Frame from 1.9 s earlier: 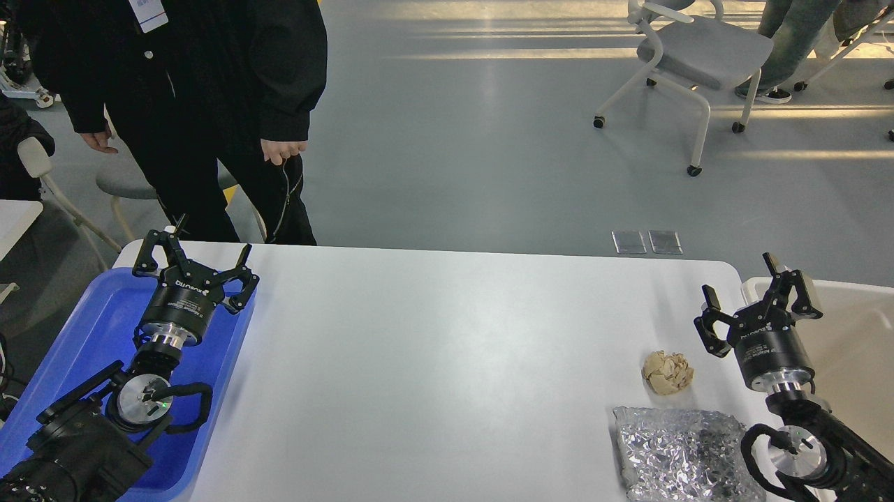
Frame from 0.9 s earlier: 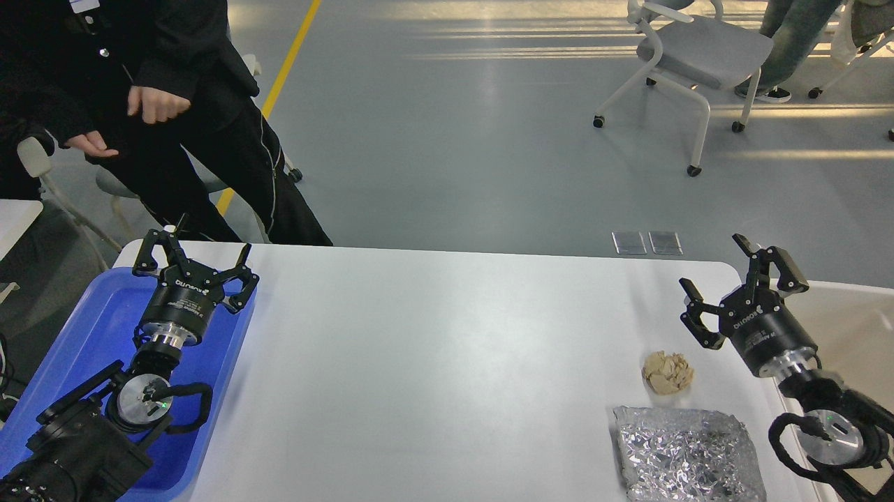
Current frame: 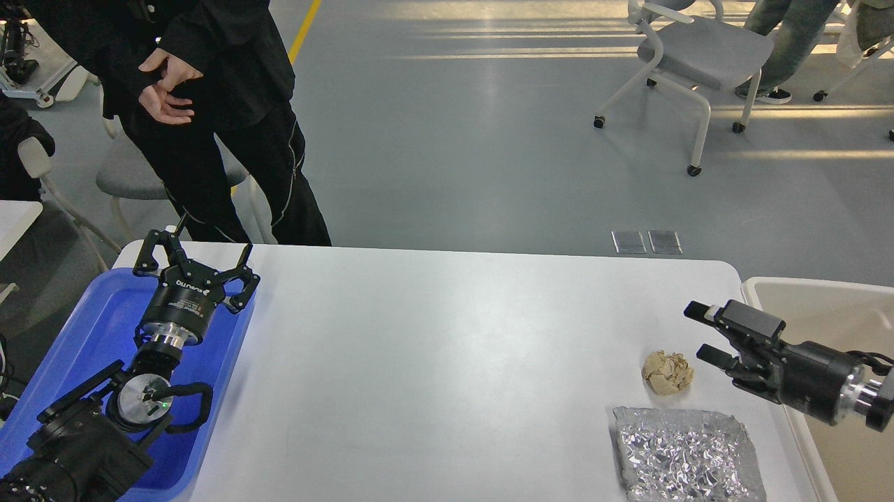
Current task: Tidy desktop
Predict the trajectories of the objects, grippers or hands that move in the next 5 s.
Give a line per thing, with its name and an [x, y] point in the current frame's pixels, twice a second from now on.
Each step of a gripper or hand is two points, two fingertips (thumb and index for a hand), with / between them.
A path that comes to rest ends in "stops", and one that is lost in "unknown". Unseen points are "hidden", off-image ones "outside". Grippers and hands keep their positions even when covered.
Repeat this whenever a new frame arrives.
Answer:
crinkled silver foil bag: [687, 457] [687, 457] [687, 457] [687, 457] [688, 458] [692, 457] [713, 435] [739, 403] [767, 367] [795, 334] [841, 292]
hand on the left: [189, 102]/[193, 114] [171, 103]/[175, 112] [151, 98]/[170, 109] [143, 99]/[163, 109] [142, 101]/[155, 108] [142, 95]/[157, 101] [141, 97]/[156, 104] outside outside [127, 93]/[129, 104] [190, 74]/[195, 89]
hand on the right: [141, 67]/[159, 88] [113, 73]/[137, 98] [59, 79]/[49, 91] [48, 68]/[39, 87] [56, 56]/[66, 90] [55, 69]/[74, 103] [54, 71]/[74, 104] [64, 72]/[85, 109] [81, 75]/[103, 115] [110, 77]/[128, 119] [183, 69]/[188, 104]
robot's right gripper: [692, 288]/[697, 328] [693, 388]/[729, 393] [724, 441]/[767, 438] [720, 441]/[760, 440] [727, 450]/[727, 450] [732, 438]/[732, 438] [741, 415]/[741, 415] [777, 373]/[777, 373] [802, 335]/[802, 335] [832, 311]/[832, 311] outside

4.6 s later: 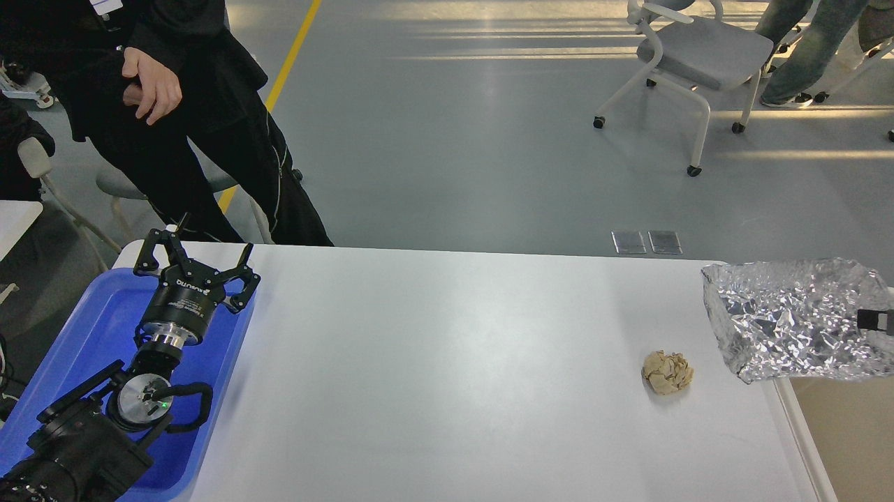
crinkled silver foil bag: [807, 321] [853, 282] [884, 278] [885, 327] [884, 358] [882, 370] [881, 376] hidden hidden hidden hidden
hand on the left: [137, 89]/[140, 102] [209, 69]/[215, 84] [256, 56]/[264, 74] [241, 68]/[252, 87] [208, 83]/[219, 101] [166, 97]/[172, 115] [141, 106]/[145, 124] [140, 105]/[144, 123] [141, 103]/[145, 122] [145, 103]/[152, 118] [149, 103]/[157, 115]
hand on the right: [124, 75]/[138, 119] [204, 67]/[206, 99] [255, 63]/[253, 87] [243, 74]/[245, 102] [213, 88]/[210, 117] [166, 98]/[158, 128] [139, 104]/[127, 135] [139, 104]/[125, 134] [140, 103]/[127, 133] [149, 105]/[138, 133] [154, 105]/[145, 134]
robot's right gripper: [851, 300]/[851, 300] outside outside outside outside outside outside outside outside outside/[892, 300] [845, 216]/[785, 251]

